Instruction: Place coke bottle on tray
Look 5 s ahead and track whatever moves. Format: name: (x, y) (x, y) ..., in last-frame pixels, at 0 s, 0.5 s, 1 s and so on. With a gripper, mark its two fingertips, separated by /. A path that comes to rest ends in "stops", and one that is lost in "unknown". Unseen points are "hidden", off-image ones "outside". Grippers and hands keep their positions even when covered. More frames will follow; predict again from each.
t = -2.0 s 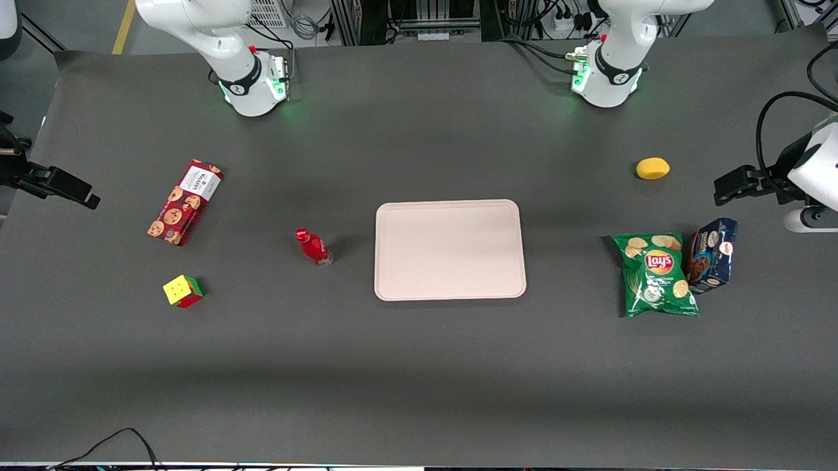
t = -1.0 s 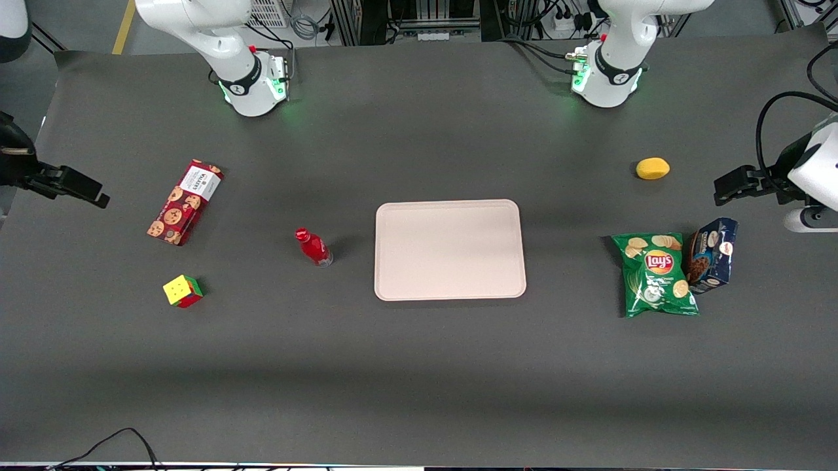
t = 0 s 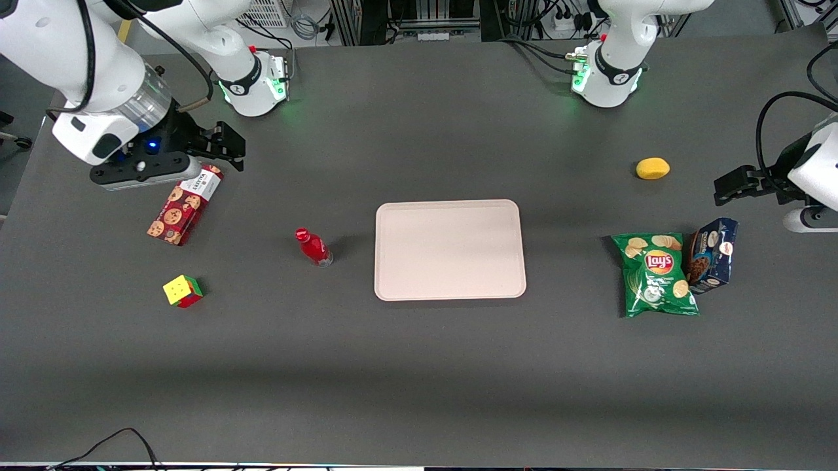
gripper: (189, 175)/(240, 167) (235, 197)/(282, 187) (276, 245)/(317, 238) (285, 249)/(323, 242) (284, 240)/(321, 234) (285, 240)/(321, 233) (289, 238)/(325, 231) (292, 237)/(327, 229) (293, 242)/(328, 234) (301, 242)/(320, 237) (298, 238)/(317, 234)

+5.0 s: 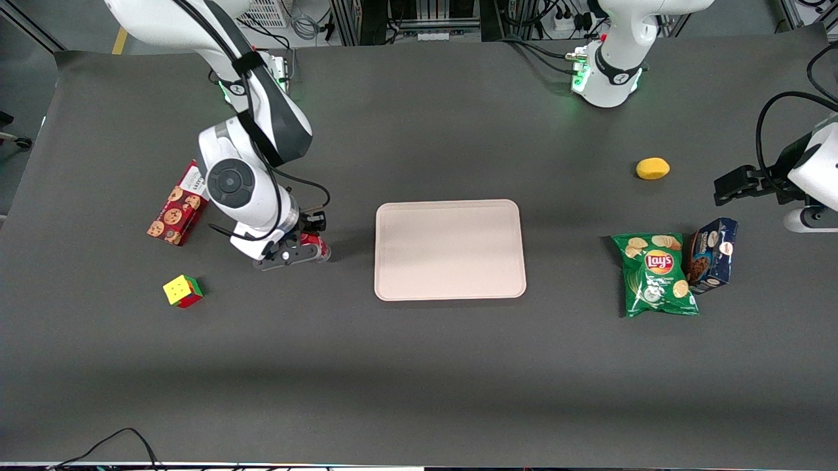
red coke bottle: (312, 245) (301, 234) (365, 218) (383, 235) (393, 248) stops
gripper: (296, 237)/(315, 233) (278, 222)/(300, 216) (354, 201)/(377, 199) (382, 235)/(403, 234) (386, 241)/(405, 241) (386, 242)/(405, 242) (382, 244)/(410, 243) (378, 245)/(417, 244) (359, 234)/(401, 221) (266, 212)/(314, 200) (185, 174)/(233, 171)

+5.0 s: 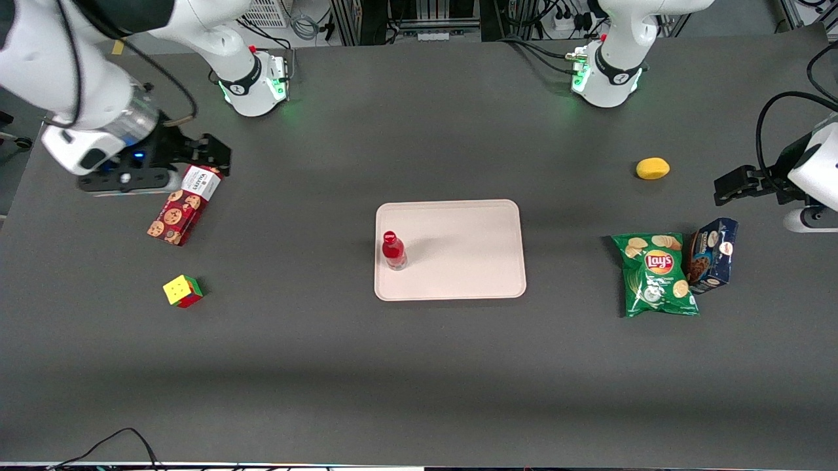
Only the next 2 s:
gripper: (178, 175)/(227, 172) (109, 193)/(155, 196) (86, 193)/(132, 199) (73, 193)/(120, 201) (62, 192)/(108, 202)

